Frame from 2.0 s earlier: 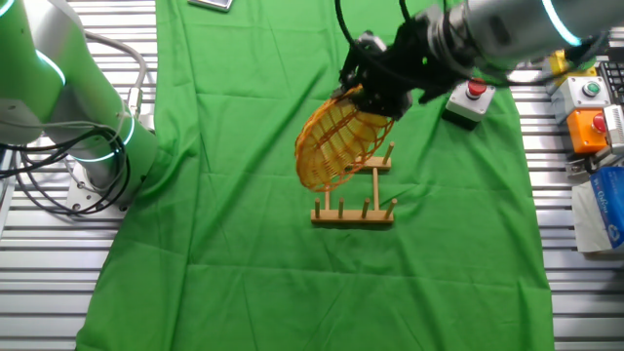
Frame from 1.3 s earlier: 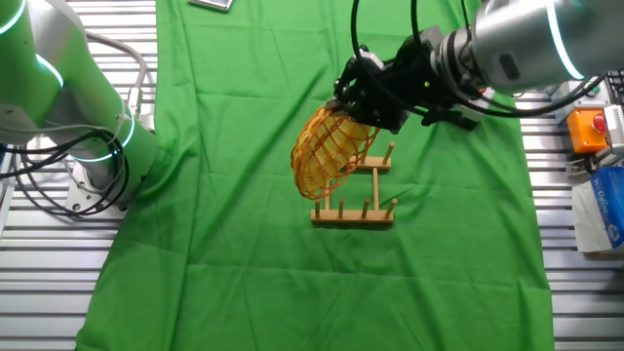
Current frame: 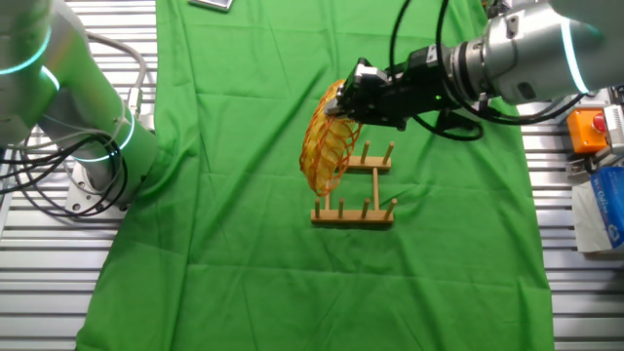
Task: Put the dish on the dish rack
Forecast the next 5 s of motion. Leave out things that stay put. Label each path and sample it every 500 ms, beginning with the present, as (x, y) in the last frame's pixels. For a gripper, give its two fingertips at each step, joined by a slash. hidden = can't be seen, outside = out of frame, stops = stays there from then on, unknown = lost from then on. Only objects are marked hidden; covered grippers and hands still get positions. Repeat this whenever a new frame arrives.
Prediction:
yellow-orange woven basket dish: (331, 138) (329, 137) (328, 137) (327, 140) (328, 141) (329, 142) (330, 143) (328, 147) (326, 152) stops
gripper: (329, 111)/(331, 113) (327, 114)/(329, 115) (329, 117)/(331, 118) (328, 118)/(329, 119) (329, 119)/(330, 120) (328, 122)/(330, 124) (330, 126)/(331, 127) (328, 130)/(329, 131) (326, 136)/(328, 137) stops

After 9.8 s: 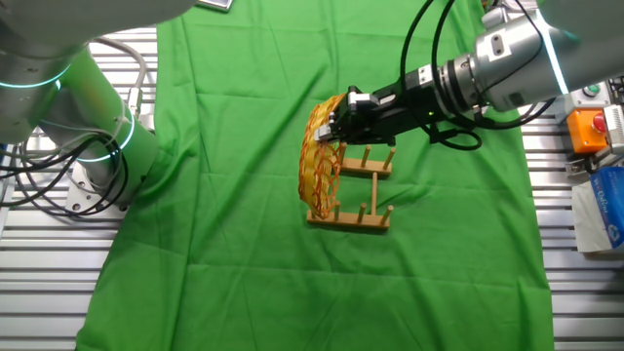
gripper: (320, 139)/(321, 140) (318, 140)/(319, 141) (317, 141)/(318, 142) (318, 141)/(320, 142) (317, 141)/(319, 142) (315, 140)/(322, 144) (311, 135)/(326, 145) (311, 135)/(322, 143) (303, 133)/(326, 147) (301, 131)/(332, 150) (302, 130)/(334, 150)

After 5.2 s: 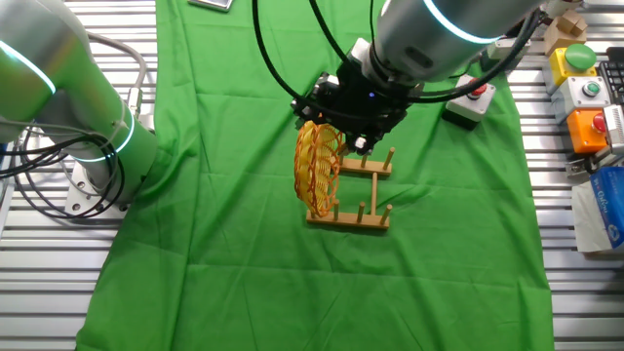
yellow-orange woven basket dish: (318, 154) (318, 154) (318, 154) (318, 154) (320, 156) (330, 163) (337, 167) (339, 169) (341, 170) stops
gripper: (304, 129)/(337, 150) (301, 126)/(344, 153) (301, 127)/(343, 154) (306, 126)/(347, 152) (316, 129)/(358, 154) (322, 136)/(354, 154) (320, 132)/(360, 157) (322, 133)/(354, 154) (333, 139)/(349, 149) (349, 141)/(360, 147) (347, 142)/(358, 149)

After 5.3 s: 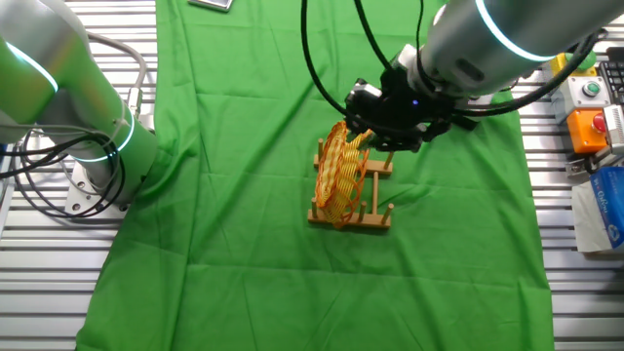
gripper: (350, 139)/(360, 147) (357, 140)/(357, 140) (367, 149)/(367, 149) (378, 169)/(378, 169) (387, 182)/(387, 182) (385, 184)/(385, 184) (384, 183)/(384, 183) (389, 190)/(389, 190) (424, 222)/(424, 222) stops

